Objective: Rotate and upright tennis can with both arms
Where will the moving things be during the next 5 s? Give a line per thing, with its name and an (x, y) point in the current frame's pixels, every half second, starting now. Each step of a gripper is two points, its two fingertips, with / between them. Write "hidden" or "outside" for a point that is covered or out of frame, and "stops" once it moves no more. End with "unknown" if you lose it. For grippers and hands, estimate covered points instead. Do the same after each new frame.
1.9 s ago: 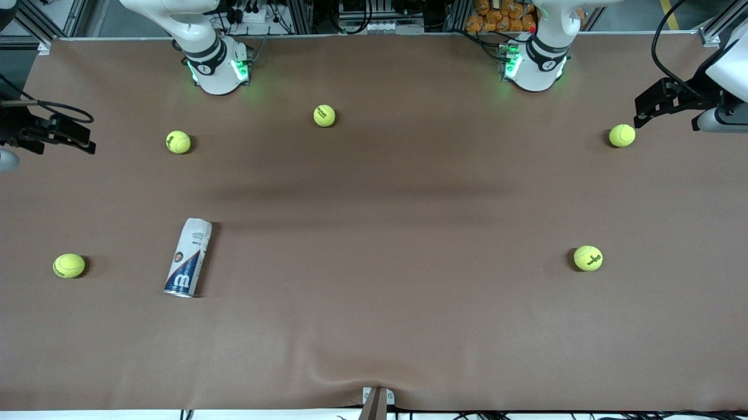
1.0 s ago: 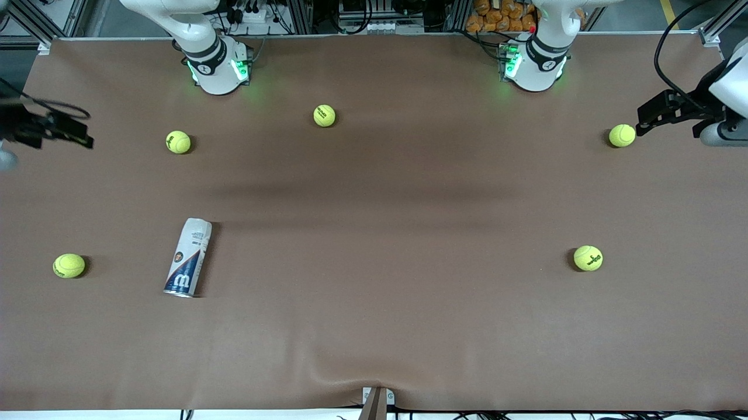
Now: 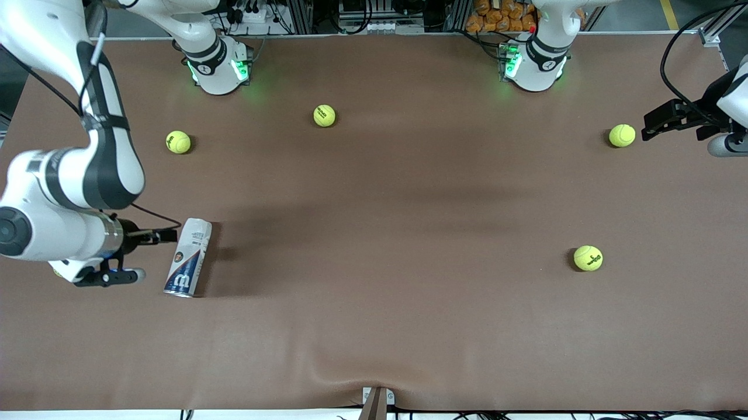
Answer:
white and blue tennis can: (188, 258) (188, 258) (188, 258) (188, 258) (193, 259) (257, 248) (321, 236) (373, 226) (382, 222) stops
robot's left gripper: (645, 137)/(696, 136) (643, 141)/(692, 140) (639, 145)/(687, 144) (638, 147)/(686, 146) (636, 152)/(684, 151) (638, 153)/(686, 152) (639, 154)/(687, 153) (630, 162)/(676, 161) (622, 166)/(667, 166) (607, 169)/(650, 170) (554, 193)/(589, 196)
robot's right gripper: (138, 241)/(174, 239) (153, 255)/(186, 255) (167, 255)/(196, 256) (175, 253)/(203, 254) (181, 257)/(204, 257) (215, 271)/(238, 261) (303, 256)/(319, 236) (370, 239)/(375, 216) (379, 235)/(378, 213) (383, 236)/(381, 210) (374, 224)/(375, 196)

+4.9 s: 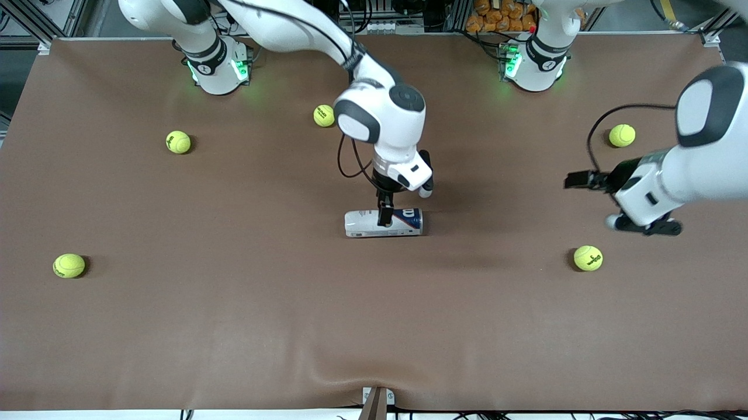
white and blue tennis can: (383, 223) (383, 223) (383, 223) (383, 223) (383, 223) (379, 221) (372, 219) (365, 216) (363, 213) (369, 215) (373, 218)
robot's left gripper: (568, 184)/(605, 188) (488, 219)/(518, 218) (428, 227)/(449, 218) (420, 229)/(433, 220) (415, 227)/(423, 218) (407, 225)/(412, 219) (399, 232)/(399, 232) (388, 228)/(388, 227) (357, 210)/(358, 210) (361, 207)/(363, 207) (358, 203)/(360, 204)
robot's right gripper: (381, 225)/(380, 198) (285, 268)/(305, 237) (161, 295)/(204, 273) (107, 272)/(156, 261) (103, 225)/(147, 223) (60, 180)/(107, 184) (24, 166)/(73, 171) (23, 152)/(67, 156) (10, 138)/(56, 143) stops

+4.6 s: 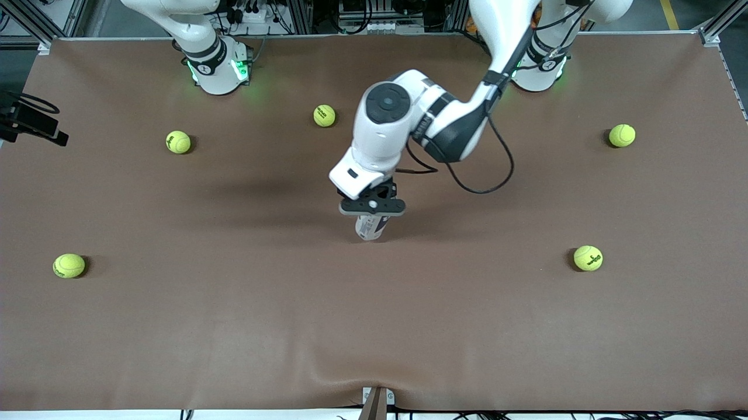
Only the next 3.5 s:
robot's left gripper: (361, 205)/(363, 205) (359, 205)/(361, 205) (347, 204)/(373, 208) (360, 206)/(402, 210) (507, 197)/(557, 192) (649, 180)/(700, 170) (669, 166)/(717, 154) (658, 151)/(706, 143)
robot's right gripper: (18, 138)/(65, 141) (3, 129)/(51, 134) outside/(46, 126) stops

